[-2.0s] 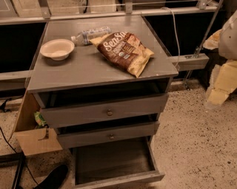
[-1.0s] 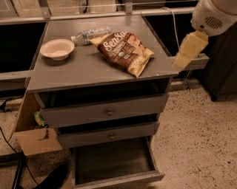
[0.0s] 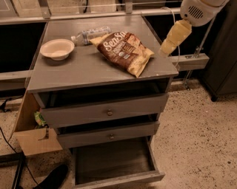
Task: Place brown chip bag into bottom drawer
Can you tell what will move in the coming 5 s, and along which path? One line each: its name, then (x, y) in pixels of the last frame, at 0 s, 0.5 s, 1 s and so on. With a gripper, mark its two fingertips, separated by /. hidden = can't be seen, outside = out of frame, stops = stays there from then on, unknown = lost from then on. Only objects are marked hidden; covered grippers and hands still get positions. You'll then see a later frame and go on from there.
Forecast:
robot gripper: (163, 55)/(182, 18) (152, 58)/(171, 23) (142, 61)/(159, 28) (134, 61)/(149, 30) (127, 62)/(141, 32) (124, 63)/(137, 34) (120, 65)/(134, 37) (118, 65)/(132, 38) (116, 66)/(130, 40) (114, 67)/(127, 43) (117, 65)/(125, 48)

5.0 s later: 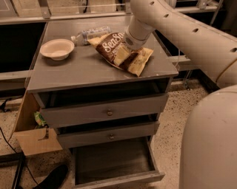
brown chip bag: (122, 53) (121, 52) (120, 52) (122, 46) (121, 37) (120, 36) (124, 35) (134, 38) (144, 47) (150, 56) (147, 62)
robot gripper: (117, 65)/(125, 48) (117, 64)/(123, 53) (118, 64)/(122, 55) (122, 57)/(125, 49) (124, 47)/(127, 39) (123, 46)/(126, 39) (127, 46)/(130, 38) (139, 49)/(142, 41) (152, 59)/(154, 50) (161, 67)/(162, 58) (159, 73)/(160, 64)

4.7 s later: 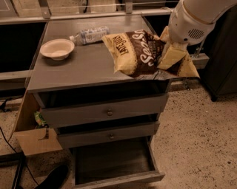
brown chip bag: (149, 56) (146, 65) (141, 82) (136, 97) (131, 111) (126, 123) (124, 135) (124, 137) (124, 142) (124, 147) (123, 154)
robot gripper: (161, 68)/(162, 58) (158, 76)/(159, 67) (154, 92)/(155, 84) (150, 107)/(150, 99) (144, 120)/(145, 112) (139, 132)/(140, 124) (135, 143)/(136, 136) (135, 144)/(136, 137) (134, 148)/(135, 142) (133, 153)/(134, 147) (132, 158)/(132, 152)

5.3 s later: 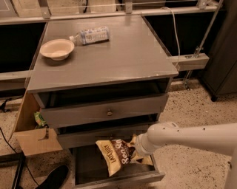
brown chip bag: (122, 155) (123, 155) (124, 157) (122, 160) (122, 162) (122, 162) (123, 162) (120, 159) (117, 158) stops
robot gripper: (131, 159)/(132, 154) (131, 160)/(132, 154) (131, 162)/(132, 156) (130, 165)/(131, 159) (130, 166)/(130, 161) (130, 167)/(130, 161) (130, 166)/(130, 161) (127, 163)/(127, 158) (124, 161)/(125, 156) stops

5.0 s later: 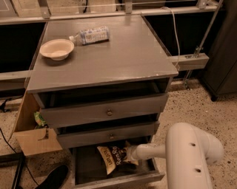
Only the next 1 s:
robot gripper: (124, 161)/(124, 155) (120, 160)/(120, 150) (119, 159)/(120, 148)

